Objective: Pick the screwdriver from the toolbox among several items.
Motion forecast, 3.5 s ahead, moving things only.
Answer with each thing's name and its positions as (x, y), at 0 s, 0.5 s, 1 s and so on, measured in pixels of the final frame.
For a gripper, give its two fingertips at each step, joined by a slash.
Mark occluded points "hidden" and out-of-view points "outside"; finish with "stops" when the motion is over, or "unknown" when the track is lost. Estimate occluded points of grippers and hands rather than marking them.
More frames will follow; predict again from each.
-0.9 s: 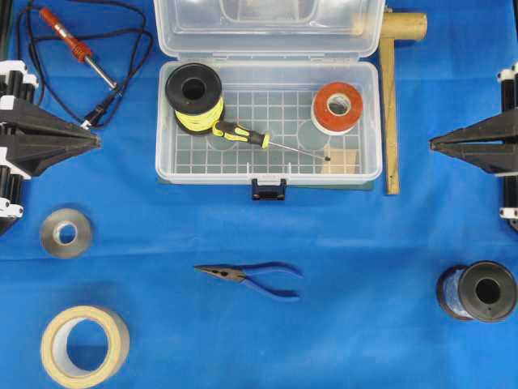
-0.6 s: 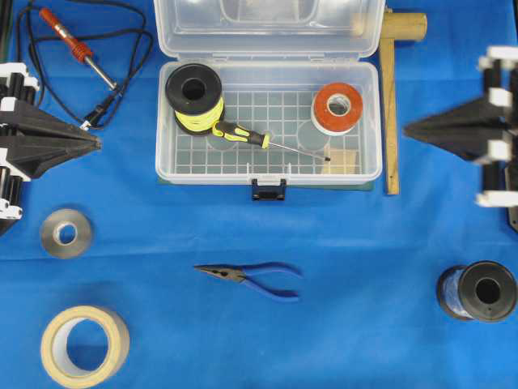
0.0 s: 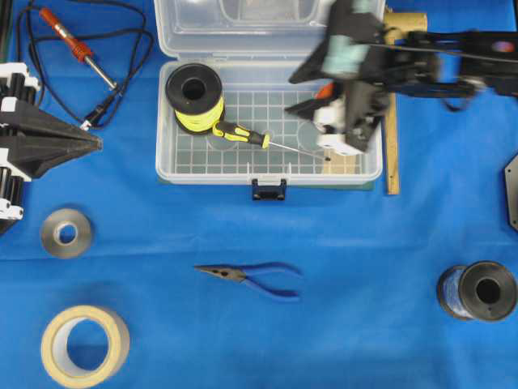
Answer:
yellow and black screwdriver: (270, 142) (270, 142) (270, 137) (281, 118) (268, 198) (262, 235) (261, 240) (259, 244)
robot's right gripper: (285, 115)/(296, 76) (248, 140)/(259, 101) (250, 142)/(256, 120) (255, 122)/(261, 104) (249, 200)/(253, 178) (229, 253)/(233, 235) (229, 256)/(234, 236) (234, 251)/(245, 204)

